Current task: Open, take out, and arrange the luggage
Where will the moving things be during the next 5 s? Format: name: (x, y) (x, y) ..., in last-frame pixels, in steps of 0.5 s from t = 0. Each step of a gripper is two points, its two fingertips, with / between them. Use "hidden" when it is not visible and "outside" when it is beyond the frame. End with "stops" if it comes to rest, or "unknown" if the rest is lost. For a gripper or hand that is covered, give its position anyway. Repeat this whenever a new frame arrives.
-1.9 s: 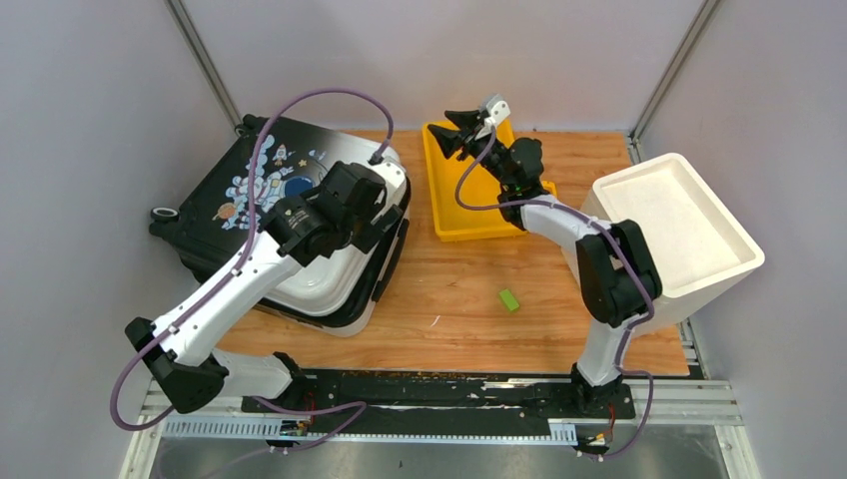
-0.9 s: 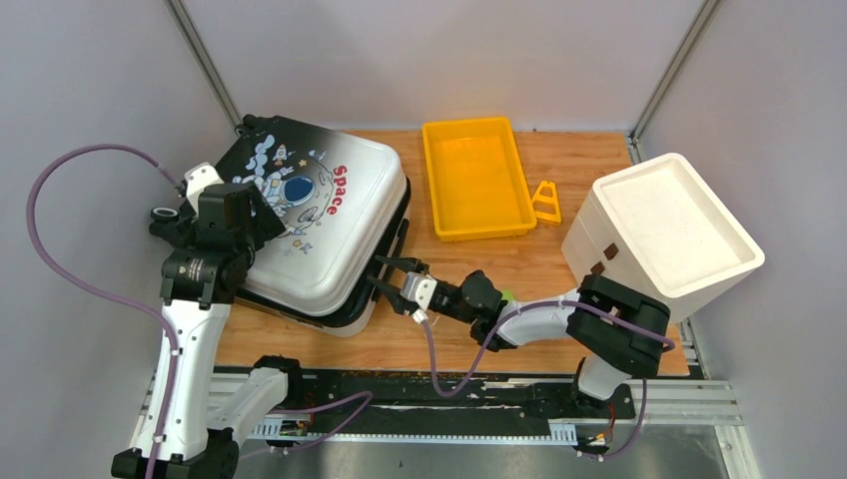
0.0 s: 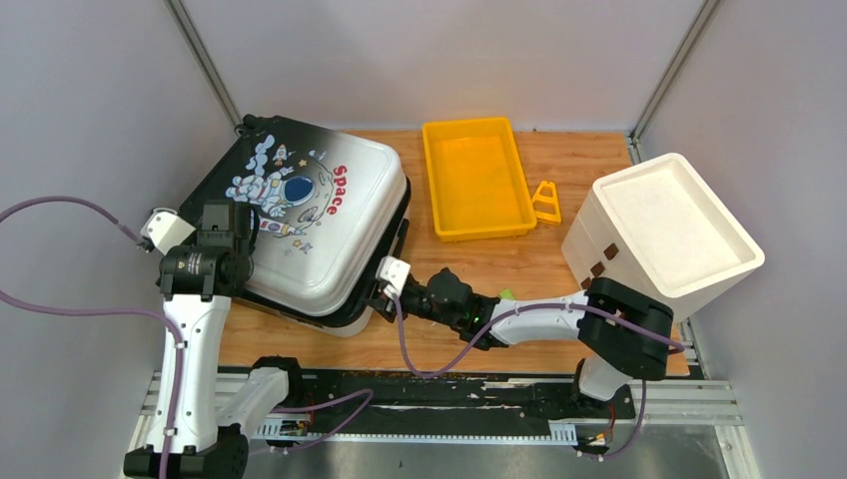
robot's left gripper: (204, 294)/(227, 257) (220, 313)/(234, 283) (248, 321)/(258, 296) (242, 304)/(252, 273) (236, 321)/(242, 302) (238, 327)/(253, 289) (221, 246)/(261, 234) (263, 213)/(299, 244) (271, 221)/(298, 256) (263, 221)/(291, 254) (267, 215)/(293, 247)
robot's right gripper: (362, 300)/(370, 281) (354, 297)/(355, 290) (352, 300)/(352, 299) (344, 292)/(344, 291) (341, 268)/(341, 267) (345, 256)/(345, 255) (346, 242)/(347, 241) (349, 235)/(350, 234) (345, 229)/(346, 227) (346, 219)/(347, 218) (347, 206)/(348, 205)

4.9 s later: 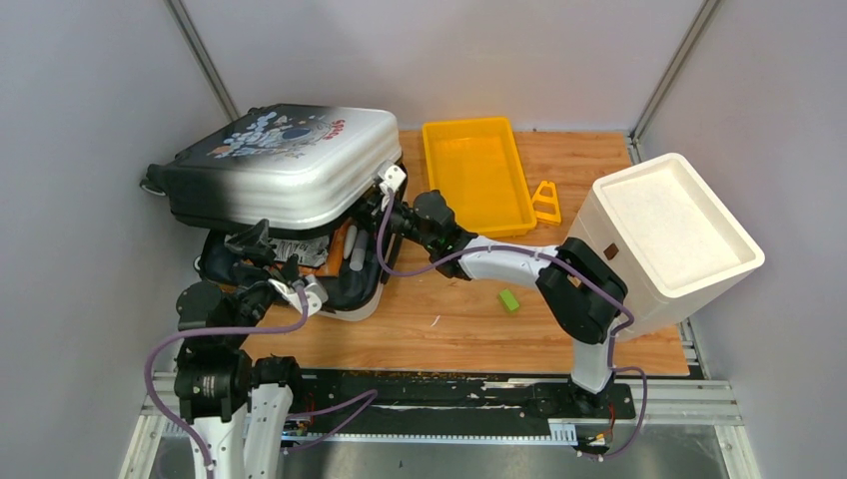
black and white space-print suitcase: (288, 209) (288, 208) (286, 211) (285, 214) (284, 211) (280, 203) (264, 194) (260, 187) stops
folded newspaper-print cloth: (286, 229) (284, 229) (282, 233) (284, 234) (284, 234) (283, 236) (276, 239) (274, 244) (264, 265) stops
robot's left gripper: (268, 221)/(294, 254) (253, 180)/(282, 207) (252, 160)/(258, 165) (251, 140)/(253, 142) (263, 125)/(264, 126) (263, 108)/(264, 109) (244, 96)/(246, 97) (245, 82)/(247, 84) (244, 78)/(246, 80) (252, 75)/(254, 78) (273, 55)/(275, 57)
robot's right gripper: (346, 208)/(348, 206) (349, 200)/(350, 199) (350, 192)/(353, 189) (368, 225)/(389, 225) (359, 256)/(381, 269) (377, 251)/(380, 252) (376, 212)/(379, 211) (385, 172)/(403, 162) (393, 175)/(415, 187) (372, 280)/(393, 290) (370, 271)/(385, 275)

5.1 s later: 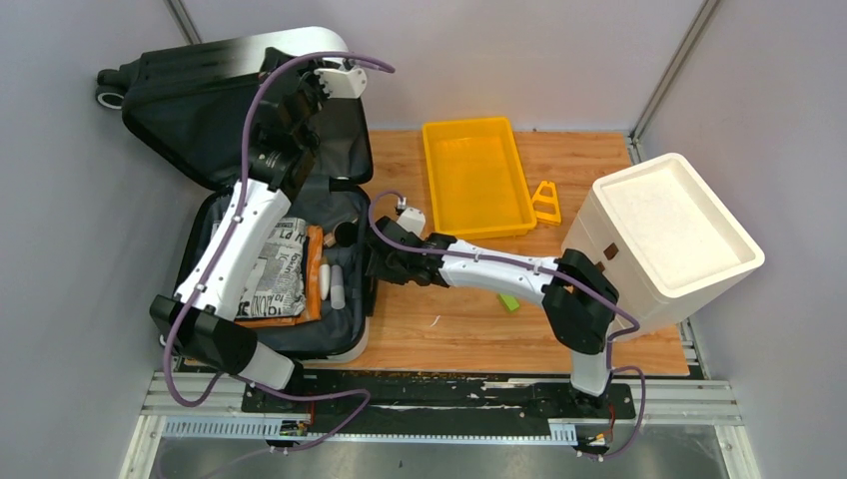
black and white space-print suitcase: (258, 189) (258, 187) (261, 184) (274, 169) (287, 141) stops
folded newspaper-print cloth: (262, 267) (261, 267) (260, 265) (264, 247) (280, 204) stops
robot's left gripper: (275, 53)/(276, 54) (277, 45)/(278, 46) (282, 41)/(283, 42) (303, 15)/(303, 15) (309, 0)/(309, 1) outside/(313, 6) outside/(315, 11) outside outside/(317, 1) outside/(326, 13) outside/(309, 11)
robot's right gripper: (370, 270)/(382, 273) (369, 261)/(391, 268) (362, 274)/(371, 277) (377, 245)/(379, 246) (391, 194)/(393, 194) (388, 194)/(390, 194) (387, 194)/(389, 194) (386, 194)/(389, 194) (375, 150)/(392, 146) (386, 96)/(401, 88) (363, 155)/(375, 147)

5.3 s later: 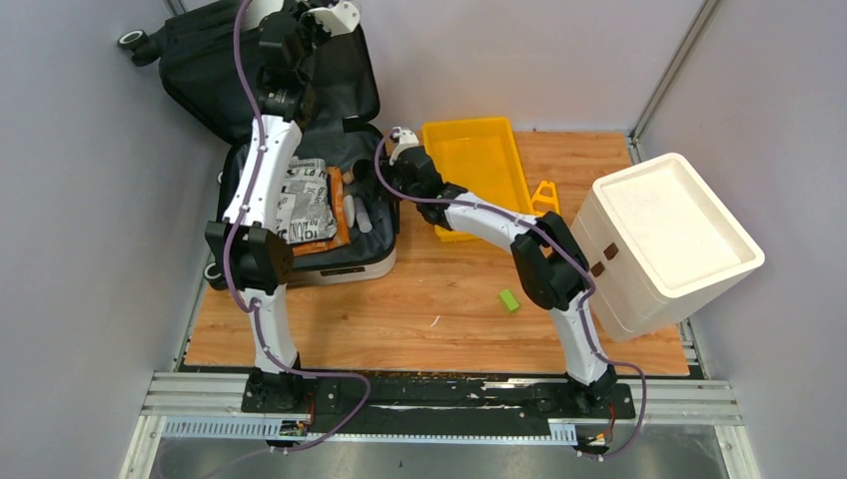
robot's left gripper: (299, 4)/(299, 4) (302, 7)/(302, 7) (303, 9)/(303, 9) (303, 1)/(303, 1) (303, 2)/(337, 30) (312, 12)/(353, 36) (305, 9)/(348, 29) (310, 13)/(352, 36) (316, 26)/(356, 54) (302, 55)/(323, 66) (292, 71)/(301, 73)
robot's right gripper: (363, 186)/(379, 184) (387, 204)/(406, 204) (391, 227)/(394, 226) (407, 243)/(410, 242) (400, 241)/(405, 239) (398, 238)/(402, 237) (385, 223)/(400, 217) (372, 79)/(389, 68) (374, 90)/(383, 85) stops

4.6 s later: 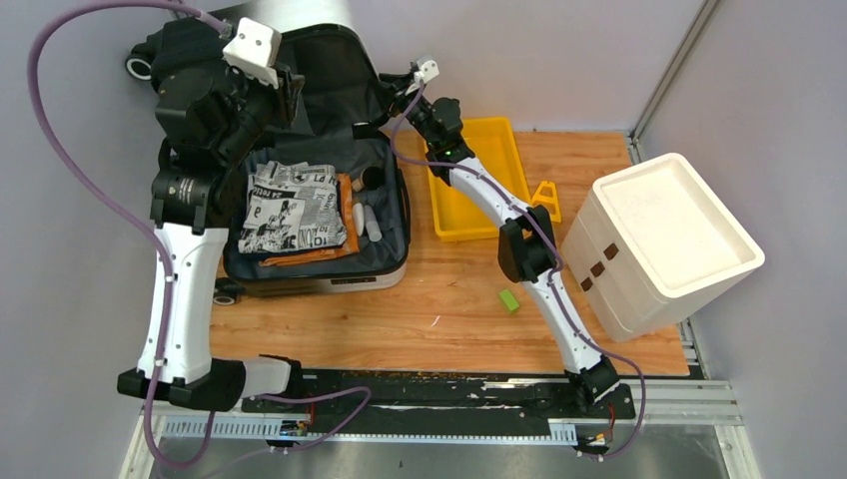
robot's left gripper: (290, 71)/(304, 76) (294, 64)/(303, 66) (274, 5)/(284, 6) (295, 76)/(327, 79) (293, 177)/(333, 178) (269, 222)/(310, 215) (254, 241)/(297, 237) (247, 246)/(292, 243) (247, 246)/(292, 243) (243, 234)/(282, 228) (241, 203)/(273, 197)
robot's right gripper: (374, 79)/(382, 74) (377, 95)/(387, 90) (385, 157)/(404, 146) (401, 206)/(419, 201) (435, 209)/(456, 208) (427, 220)/(448, 226) (348, 189)/(371, 194) (326, 203)/(346, 206) (325, 215)/(334, 215) (329, 213)/(330, 213) (332, 212)/(334, 211)

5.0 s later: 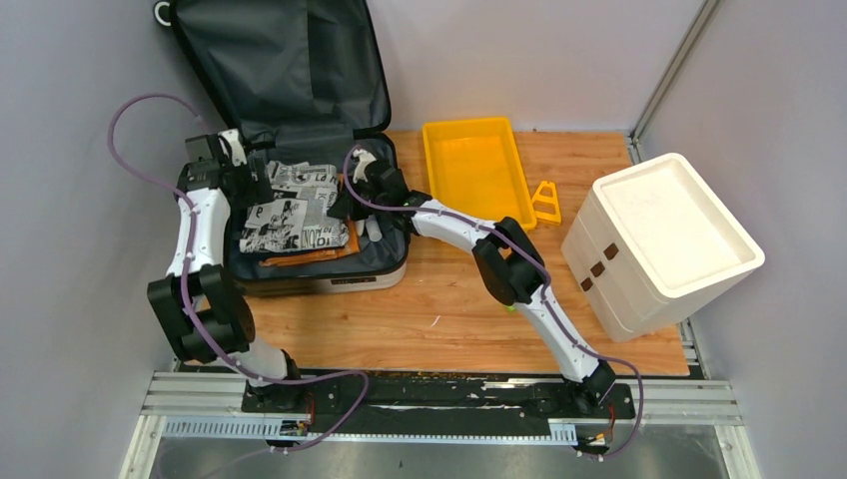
folded newspaper-print cloth: (294, 209) (294, 209) (294, 209) (294, 207) (294, 205) (296, 203) (306, 205) (323, 204) stops
robot's left gripper: (240, 204)/(272, 197) (246, 213)/(276, 208) (253, 210)/(268, 206) (262, 208)/(262, 208) (259, 200)/(259, 200) (260, 196)/(260, 196) (271, 201)/(271, 201) (274, 208)/(294, 198) (275, 211)/(300, 200) (278, 207)/(300, 198) (291, 198)/(291, 198)
robot's right gripper: (333, 212)/(334, 212) (332, 212)/(334, 211) (323, 211)/(334, 209) (320, 211)/(330, 211) (325, 208)/(327, 208) (329, 204)/(330, 204) (337, 202)/(339, 201) (359, 199)/(361, 199) (360, 199)/(362, 198) (358, 200)/(364, 198) (361, 191)/(363, 191)

